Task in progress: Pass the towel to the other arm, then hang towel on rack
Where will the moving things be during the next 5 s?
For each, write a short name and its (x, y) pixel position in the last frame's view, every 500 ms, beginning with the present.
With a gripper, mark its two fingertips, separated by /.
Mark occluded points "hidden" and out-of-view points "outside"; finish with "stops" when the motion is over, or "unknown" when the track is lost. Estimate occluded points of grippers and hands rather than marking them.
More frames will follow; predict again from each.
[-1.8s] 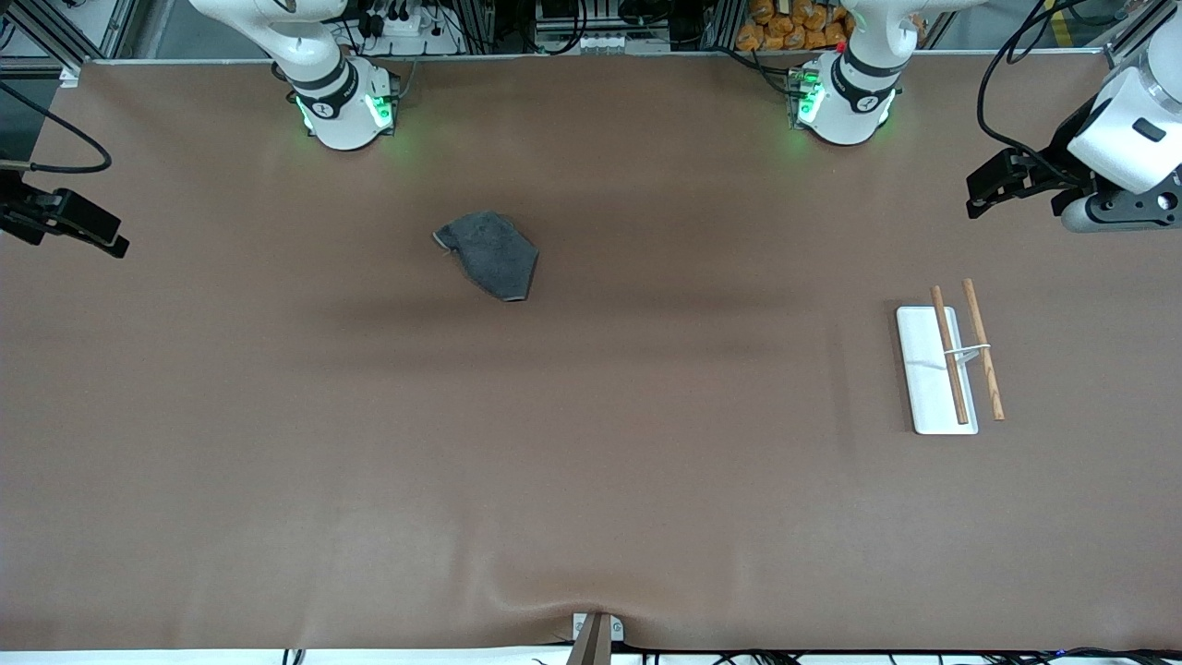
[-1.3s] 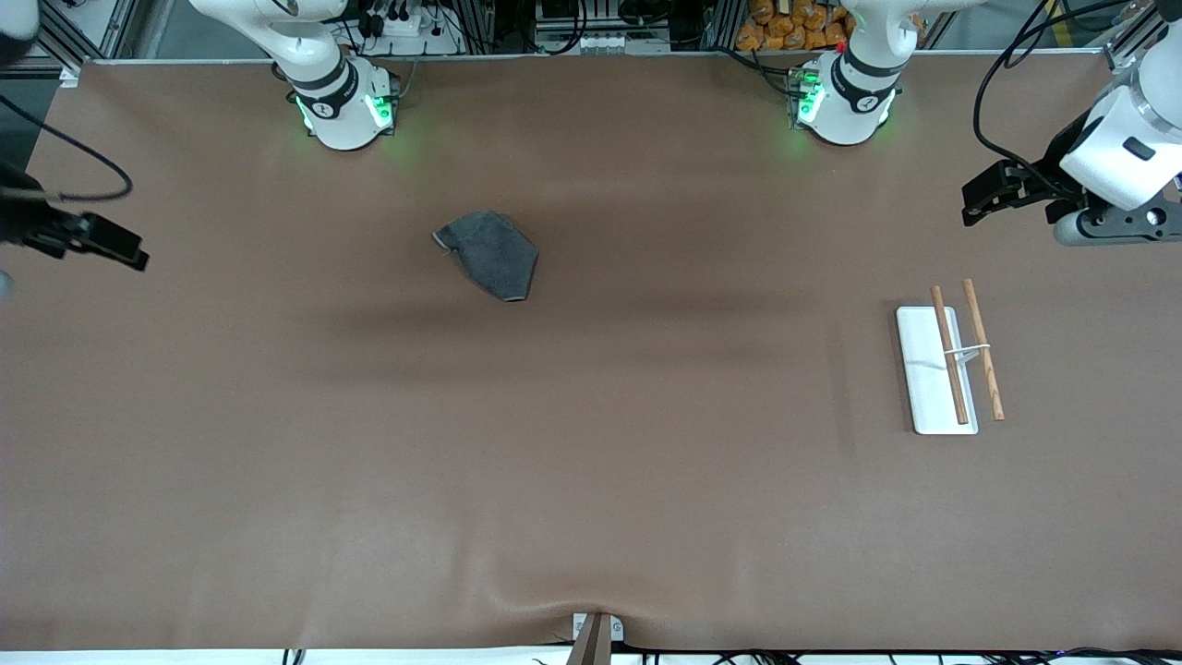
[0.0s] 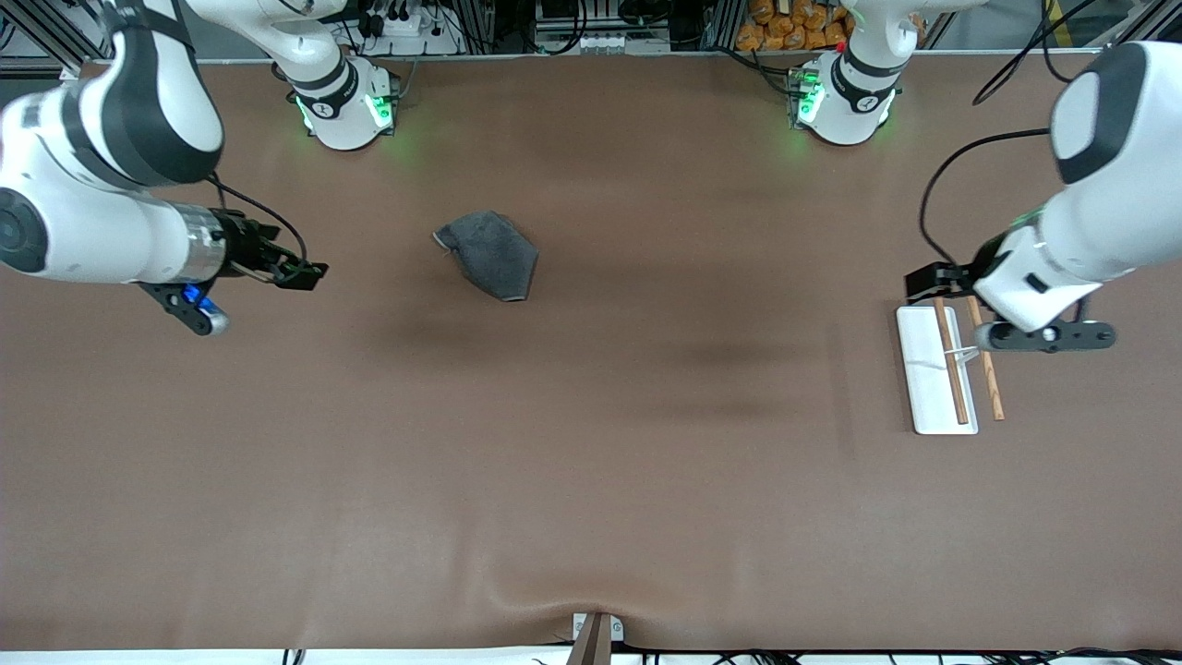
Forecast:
robot's left gripper: (912, 299)/(979, 299) (858, 303)/(921, 300) (821, 309)/(881, 300) stops
robot's right gripper: (279, 234)/(323, 269) (322, 237)/(356, 276) (363, 243)/(391, 282) (399, 239)/(425, 276) (414, 230)/(440, 266) (435, 231)/(461, 265) (440, 227)/(466, 261) (444, 230)/(470, 262) (460, 235)/(474, 251) (467, 241)/(468, 243) (460, 232)/(462, 234)

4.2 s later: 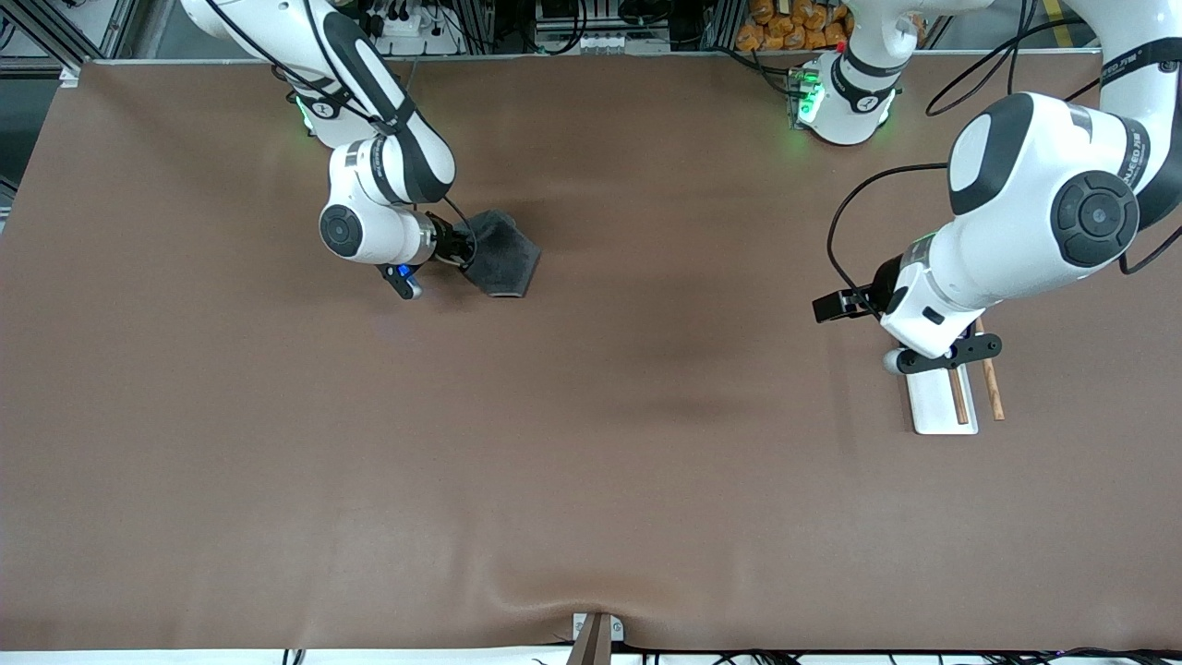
dark grey towel: (495, 253) (492, 253) (484, 249) (499, 249) (523, 254) (558, 271) (592, 288) (620, 302) stops
robot's left gripper: (819, 316)/(878, 305) (822, 316)/(880, 305) (818, 315)/(877, 305) (799, 319)/(858, 308) (763, 321)/(814, 295) (706, 318)/(751, 284) (673, 315)/(715, 280) (645, 313)/(684, 276) (659, 327)/(692, 286) (671, 330)/(694, 299) (660, 327)/(675, 304)
robot's right gripper: (465, 241)/(470, 246) (468, 236)/(469, 238) (456, 228)/(458, 229) (470, 228)/(471, 230) (505, 225)/(506, 227) (559, 242)/(560, 244) (599, 263)/(599, 265) (619, 279)/(619, 282) stops

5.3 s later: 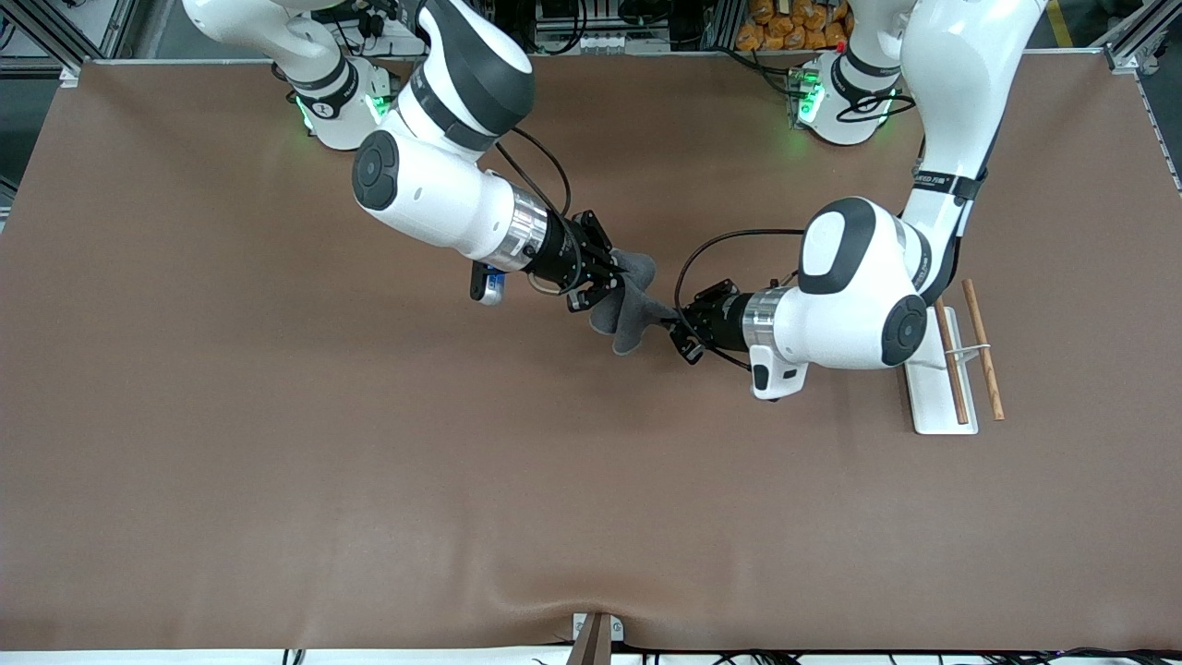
dark grey towel: (628, 305) (638, 319) (749, 380) (832, 351) (899, 338) (948, 333) (964, 334) (974, 334) (966, 335) stops
robot's left gripper: (663, 325)/(671, 313) (672, 334)/(672, 333) (762, 342)/(762, 341) (868, 324)/(869, 324) (952, 311)/(953, 311) (1013, 307)/(1014, 306) (1047, 319)/(1048, 319) (1051, 331)/(1052, 331) (1057, 333)/(1070, 337) (1071, 333)/(1111, 348) (1088, 332)/(1144, 345)
robot's right gripper: (625, 279)/(625, 282) (623, 275)/(623, 290) (613, 253)/(613, 311) (580, 225)/(600, 282) (521, 215)/(547, 275) (466, 215)/(504, 267) (376, 211)/(430, 248) (276, 227)/(342, 251) (157, 256)/(231, 261) (117, 271)/(190, 267) (107, 254)/(179, 250)

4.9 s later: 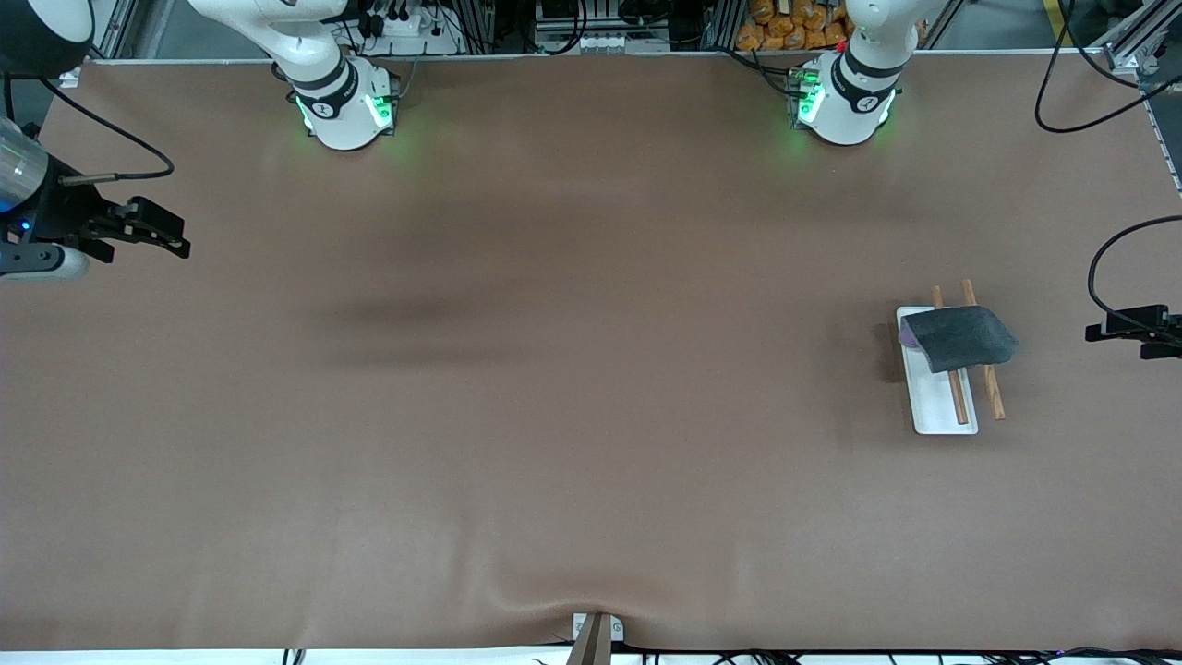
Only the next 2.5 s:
robot's left gripper: (1089, 336)/(1139, 352) (1046, 314)/(1110, 311) (1009, 300)/(1081, 293) (1000, 274)/(1077, 270) (986, 245)/(1064, 240) (992, 227)/(1070, 220)
robot's right gripper: (113, 255)/(184, 251) (70, 238)/(148, 234) (66, 238)/(145, 233) (73, 240)/(150, 237) (67, 246)/(145, 244) (68, 250)/(145, 248)

